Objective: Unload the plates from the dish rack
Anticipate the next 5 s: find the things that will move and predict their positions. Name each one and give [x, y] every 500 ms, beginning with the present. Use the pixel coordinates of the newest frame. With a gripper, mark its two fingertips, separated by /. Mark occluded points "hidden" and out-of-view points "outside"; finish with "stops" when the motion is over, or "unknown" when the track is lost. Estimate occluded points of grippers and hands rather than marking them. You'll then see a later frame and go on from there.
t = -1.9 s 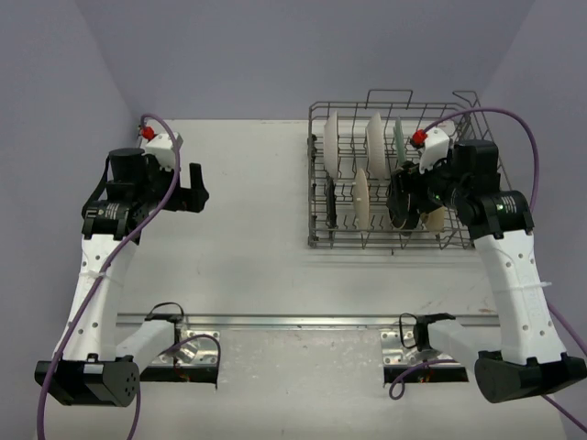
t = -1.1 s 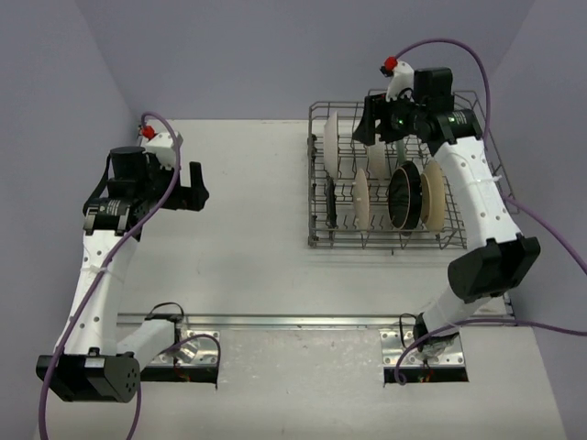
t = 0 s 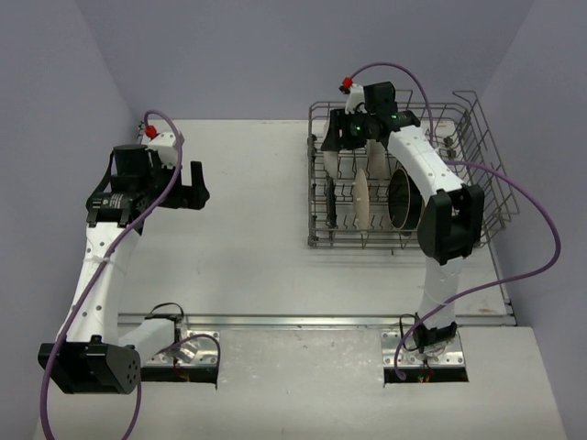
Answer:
petal-patterned plate with brown rim: [331, 146] [334, 145] [338, 145] [342, 129] [341, 104] [277, 191] [249, 201] [235, 206] [226, 202] [217, 181] [219, 188]
robot's left gripper: [175, 189]/[208, 195] [176, 189]/[208, 195] [176, 189]/[208, 196] [176, 190]/[208, 196] [175, 181]/[208, 185] [173, 149]/[204, 157] [187, 183]/[208, 194] [201, 199]/[211, 204] [212, 210]/[213, 210] [197, 180]/[198, 179] [203, 193]/[205, 192]
robot's right gripper: [322, 148]/[334, 146] [325, 150]/[326, 150] [332, 148]/[333, 148] [343, 122]/[343, 123] [347, 107]/[347, 107] [275, 216]/[275, 215] [283, 222]/[282, 222] [256, 225]/[256, 224] [264, 230]/[250, 214] [285, 191]/[285, 160] [304, 174]/[321, 139]

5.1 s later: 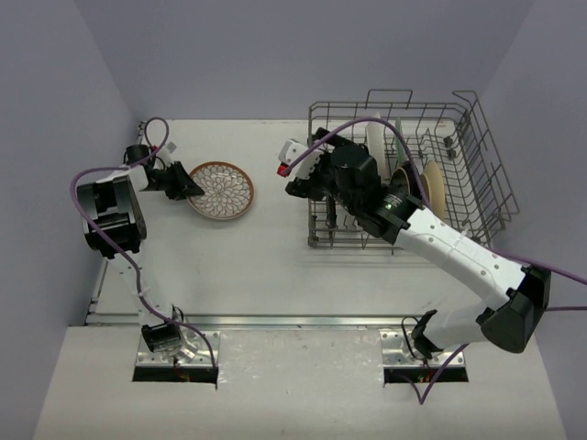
petal-patterned plate with brown rim: [376, 147] hidden [376, 147] [376, 147] [376, 147] [378, 146] [382, 134] [381, 102] [272, 188] [262, 192] [257, 198]
robot's left gripper: [203, 193]/[204, 193] [190, 205]/[202, 200] [142, 165]/[174, 166] [178, 172]/[211, 186] [181, 178]/[213, 192] [185, 181]/[217, 195] [186, 181]/[218, 195] [165, 162]/[198, 165] [165, 135]/[191, 139] [205, 182]/[223, 193] [215, 186]/[227, 193]
robot's right gripper: [306, 171]/[326, 138] [325, 154]/[356, 131] [350, 148]/[379, 137] [367, 136]/[389, 133] [362, 154]/[377, 152] [375, 152]/[375, 152] [379, 144]/[380, 144] [389, 111]/[389, 111] [297, 205]/[297, 204] [285, 221]/[284, 220] [281, 217]/[280, 217]

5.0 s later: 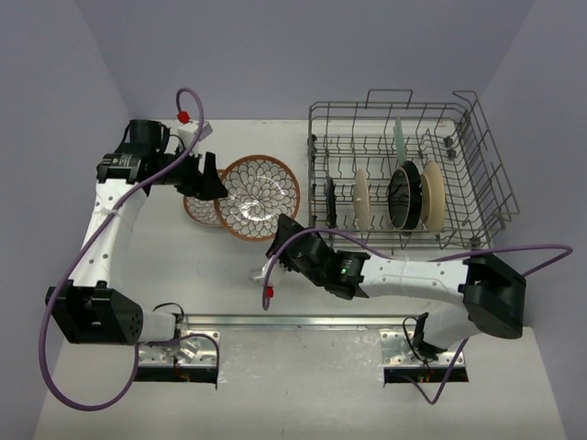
petal-patterned plate with brown rim: [257, 198] [248, 208] [216, 200] stops
mint green flower plate: [400, 148] [400, 148] [400, 148] [400, 148] [400, 148] hidden [400, 148] [400, 148] [400, 148] [407, 138] [419, 100]
robot's left gripper: [215, 187]/[227, 193] [232, 190]/[232, 190] [202, 191]/[202, 191] [196, 188]/[197, 187] [193, 188]/[205, 182] [164, 156]/[197, 158] [155, 150]/[192, 156] [164, 164]/[199, 170] [163, 167]/[198, 174] [163, 169]/[199, 174] [188, 162]/[220, 165]
robot's right gripper: [281, 217]/[280, 217] [273, 227]/[272, 226] [296, 208]/[288, 182] [332, 194]/[333, 163] [338, 191]/[343, 159] [352, 137]/[383, 105] [399, 130]/[423, 121] [388, 146]/[410, 139] [394, 149]/[401, 147] [400, 143]/[403, 143] [417, 102]/[421, 101]

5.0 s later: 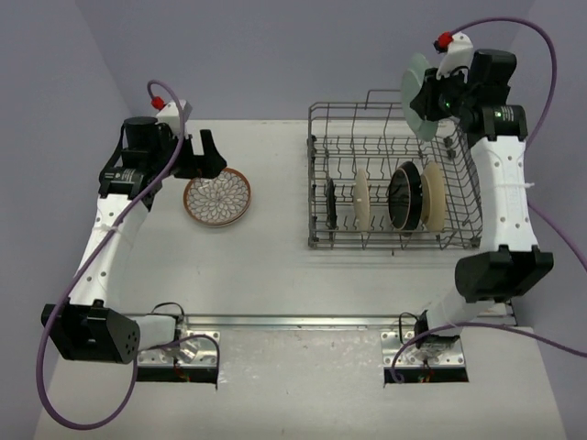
mint green flower plate: [420, 97] [311, 181] [277, 204] [265, 210] [254, 205] [227, 192] [215, 189] [211, 191] stops
robot's left gripper: [194, 160]/[224, 164] [208, 163]/[224, 166] [224, 191]/[238, 197] [239, 200]/[241, 202] [230, 199]/[231, 199] [196, 185]/[196, 184] [197, 189]/[198, 188] [190, 189]/[197, 183] [183, 181]/[205, 178] [169, 173]/[191, 173] [197, 161]/[222, 169]
robot's right gripper: [412, 103]/[415, 101] [308, 196]/[309, 191] [286, 215]/[285, 213] [276, 218]/[276, 217] [278, 211]/[275, 201] [311, 190]/[315, 166] [352, 176]/[374, 145] [359, 170]/[389, 142] [362, 166]/[395, 141] [393, 159]/[429, 145] [430, 184]/[455, 182]

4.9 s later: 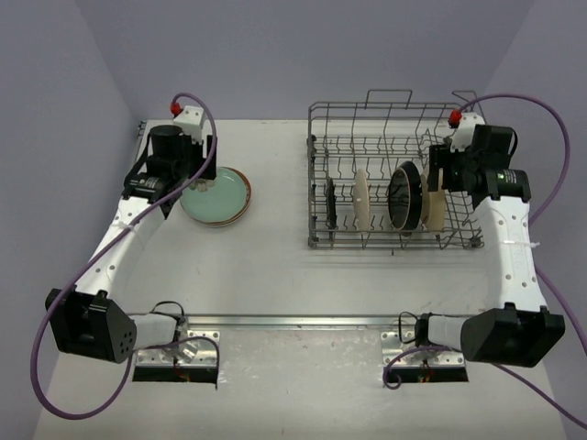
beige plate with bird motif: [434, 197] [434, 197] [435, 197] [442, 180] [411, 136] [324, 179] [270, 206] [265, 206] [239, 197] [214, 186] [210, 184]
robot's left gripper: [187, 155]/[213, 161] [198, 162]/[225, 170] [199, 165]/[226, 174] [197, 164]/[230, 174] [187, 152]/[221, 159] [177, 147]/[204, 149] [237, 188]/[252, 199] [252, 204]/[253, 205] [231, 198]/[232, 198] [199, 187]/[201, 186] [197, 186]/[200, 185]
robot's right gripper: [429, 180]/[456, 178] [428, 193]/[449, 191] [426, 200]/[431, 200] [432, 190]/[436, 191] [434, 140]/[439, 139] [304, 180]/[305, 175] [276, 212]/[275, 210] [281, 219]/[280, 217] [285, 216]/[279, 204] [306, 176]/[316, 148] [325, 177]/[342, 144]

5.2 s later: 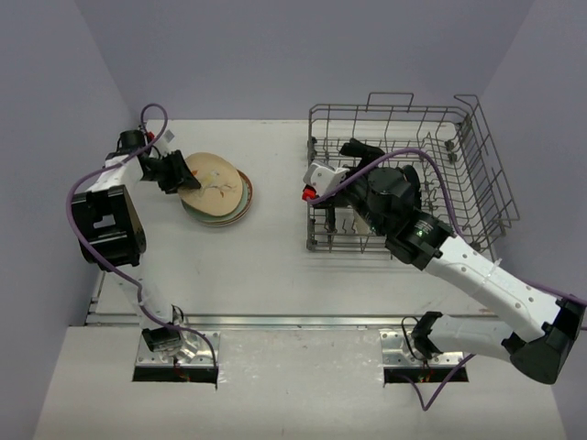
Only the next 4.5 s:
plate with dark red rim: [405, 202] [405, 202] [405, 202] [405, 202] [405, 202] [404, 202] [403, 196] [392, 155] [322, 182] [264, 185]
robot's left gripper: [195, 189]/[201, 186] [186, 197]/[200, 194] [165, 200]/[183, 198] [167, 196]/[176, 195] [163, 154]/[185, 156] [175, 160]/[197, 163] [176, 164]/[206, 167] [179, 160]/[209, 163] [189, 136]/[212, 140] [232, 180]/[242, 185]
robot's right gripper: [330, 174]/[350, 141] [329, 177]/[349, 143] [328, 179]/[348, 145] [340, 174]/[363, 142] [398, 181]/[429, 174] [393, 202]/[415, 199] [399, 200]/[404, 199] [397, 139]/[401, 138] [321, 190]/[322, 183] [280, 197]/[279, 194]

